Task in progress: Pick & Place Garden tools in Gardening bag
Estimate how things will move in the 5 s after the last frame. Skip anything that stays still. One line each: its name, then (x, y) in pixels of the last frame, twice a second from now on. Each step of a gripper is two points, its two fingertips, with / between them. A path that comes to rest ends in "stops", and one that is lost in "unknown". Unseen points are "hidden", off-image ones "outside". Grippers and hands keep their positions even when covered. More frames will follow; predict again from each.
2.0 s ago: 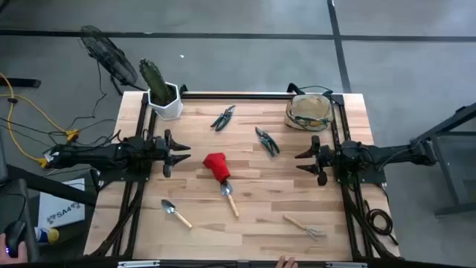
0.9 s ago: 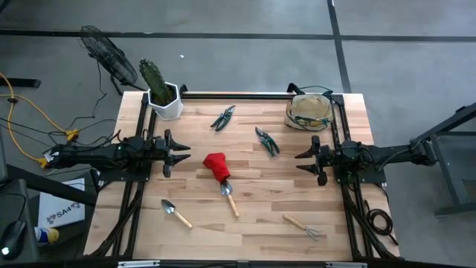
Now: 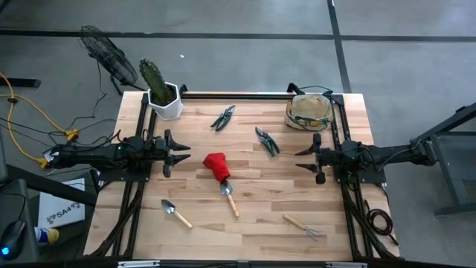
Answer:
robot's left gripper: (191, 149)/(191, 155) (191, 149)/(191, 155) (191, 149)/(191, 155) (191, 150)/(191, 156) (191, 149)/(190, 163) (197, 149)/(197, 162) (201, 158)/(201, 169) (206, 159)/(206, 170) (207, 159)/(207, 169) (208, 162)/(208, 164) (210, 162)/(210, 162)

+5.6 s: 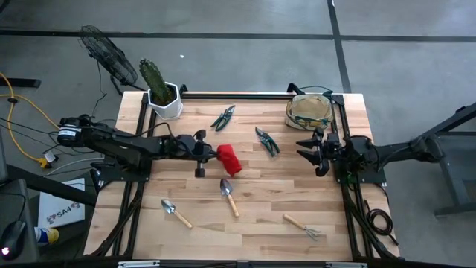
red glove: (229, 159) (232, 157) (234, 155) (234, 154) (234, 153) (234, 153) (233, 156) (232, 157) (231, 157) (231, 157) (235, 152)
robot's left gripper: (220, 155)/(220, 155) (222, 152)/(222, 152) (226, 149)/(226, 149) (229, 144)/(229, 144) stops
robot's right gripper: (296, 151)/(295, 144) (275, 164)/(274, 155) (259, 164)/(259, 156) (252, 159)/(255, 148) (248, 156)/(251, 140) (244, 152)/(247, 136) (241, 152)/(242, 136) (237, 159)/(237, 144) (234, 162)/(234, 148) (234, 158)/(234, 152) (234, 156)/(234, 155)

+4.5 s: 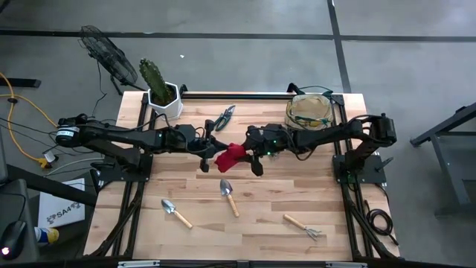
red glove: (231, 157) (235, 152) (240, 147) (259, 125) (283, 98) (298, 99) (306, 103) (309, 108) stops
robot's left gripper: (229, 147)/(229, 147) (229, 146)/(229, 147) (222, 135)/(222, 144) (213, 134)/(214, 144) (211, 136)/(212, 145) (210, 138)/(211, 147) (210, 138)/(211, 147) (210, 138)/(211, 147) (210, 138)/(211, 147) (210, 138)/(210, 147) (204, 140)/(205, 149)
robot's right gripper: (234, 158)/(234, 152) (234, 156)/(234, 155) (240, 148)/(241, 147) (263, 119)/(264, 118) (285, 100)/(286, 99) (304, 94)/(305, 94) (316, 100)/(317, 100) (314, 103)/(316, 102) (312, 103)/(319, 100) (312, 102)/(323, 98) (310, 106)/(321, 102)

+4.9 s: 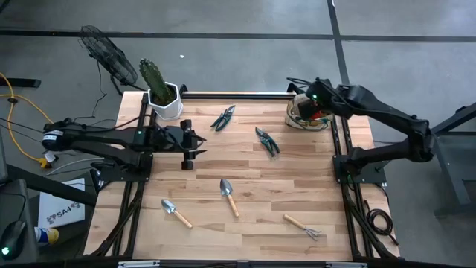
robot's left gripper: (206, 140)/(206, 149) (199, 135)/(201, 144) (206, 127)/(209, 136) (214, 113)/(217, 120) (220, 109)/(224, 116) (222, 105)/(227, 110) (221, 108)/(226, 113) stops
robot's right gripper: (310, 105)/(322, 101) (304, 110)/(315, 105) (300, 108)/(311, 103) (300, 108)/(310, 102) stops

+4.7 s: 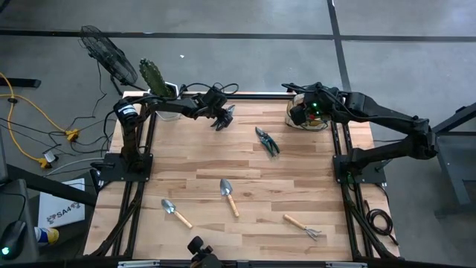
green pruning shears: (223, 118) (224, 117) (224, 116) (226, 113) (228, 109) (228, 110) (230, 114) (232, 109) (233, 110) stops
robot's left gripper: (222, 110)/(226, 113) (223, 112)/(224, 112) (225, 112)/(225, 112) (225, 105)/(225, 105) (229, 102)/(229, 102) (229, 96)/(229, 96) (232, 92)/(232, 92) (234, 91)/(234, 91) (235, 94)/(235, 94) stops
robot's right gripper: (298, 105)/(309, 100) (298, 105)/(309, 100) (297, 107)/(308, 101) (297, 108)/(307, 102) (282, 106)/(291, 99) (254, 113)/(261, 103) (231, 112)/(239, 103) (228, 107)/(236, 97) (228, 102)/(235, 93) (231, 98)/(233, 95) (232, 98)/(233, 98)

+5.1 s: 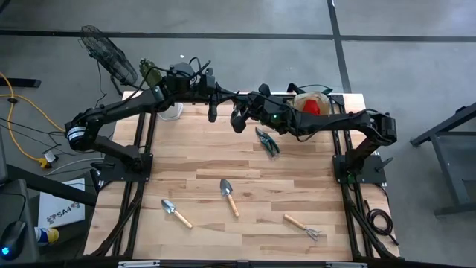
green pruning shears: (235, 110) (236, 110) (242, 109) (248, 107) (262, 105) (281, 101) (301, 98) (317, 98) (327, 99) (329, 103) (332, 105)
robot's left gripper: (235, 95)/(235, 95) (235, 95)/(235, 95) (235, 93)/(236, 98) (226, 91)/(227, 97) (221, 94)/(222, 101) (220, 98)/(221, 104) (220, 98)/(221, 104) stops
robot's right gripper: (232, 98)/(233, 98) (232, 98)/(233, 98) (233, 98)/(233, 98) (240, 96)/(240, 96) (256, 91)/(256, 91) (278, 82)/(278, 82) (301, 79)/(301, 79) (323, 77)/(324, 77) (335, 77)/(335, 77) (351, 72)/(351, 72) (356, 72)/(356, 72)

